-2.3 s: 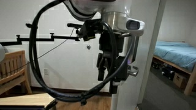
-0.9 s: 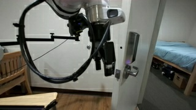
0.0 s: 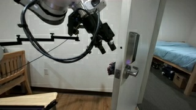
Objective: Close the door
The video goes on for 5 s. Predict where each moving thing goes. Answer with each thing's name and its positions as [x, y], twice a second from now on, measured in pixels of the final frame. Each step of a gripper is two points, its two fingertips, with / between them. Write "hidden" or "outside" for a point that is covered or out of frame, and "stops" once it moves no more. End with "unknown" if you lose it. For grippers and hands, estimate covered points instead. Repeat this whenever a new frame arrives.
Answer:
gripper: [114, 50]/[105, 53] [112, 46]/[102, 51] [119, 47]/[107, 53] [119, 54]/[104, 59] [109, 53]/[95, 57] [109, 48]/[96, 54] [104, 38]/[96, 48] [115, 34]/[105, 46] [121, 33]/[111, 45] [124, 32]/[114, 45] [129, 31]/[118, 45]

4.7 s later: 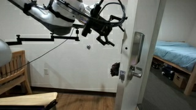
white door with metal handle: [136, 54] [137, 54] [137, 54] [137, 54] [137, 54] [137, 54] [137, 54] [138, 54] [143, 55] [149, 55] [155, 56]
gripper: [125, 32]/[115, 45] [135, 30]/[123, 45] [151, 31]/[135, 48] [151, 32]/[135, 49] [151, 34]/[134, 53] [130, 33]/[118, 48] [122, 34]/[111, 48] [121, 26]/[112, 39] [131, 19]/[122, 33] [145, 19]/[136, 33] [160, 18]/[150, 34]

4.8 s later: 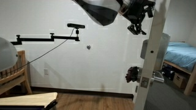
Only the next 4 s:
white door with metal handle: [152, 56] [160, 56] [168, 56] stops
gripper: [155, 19]/[145, 34] [166, 19]/[155, 35] [162, 22]/[151, 37] [147, 37]/[135, 48] [148, 37]/[136, 49] [159, 57]/[140, 67] [158, 62]/[139, 70] [143, 86]/[125, 85] [119, 99]/[107, 90]

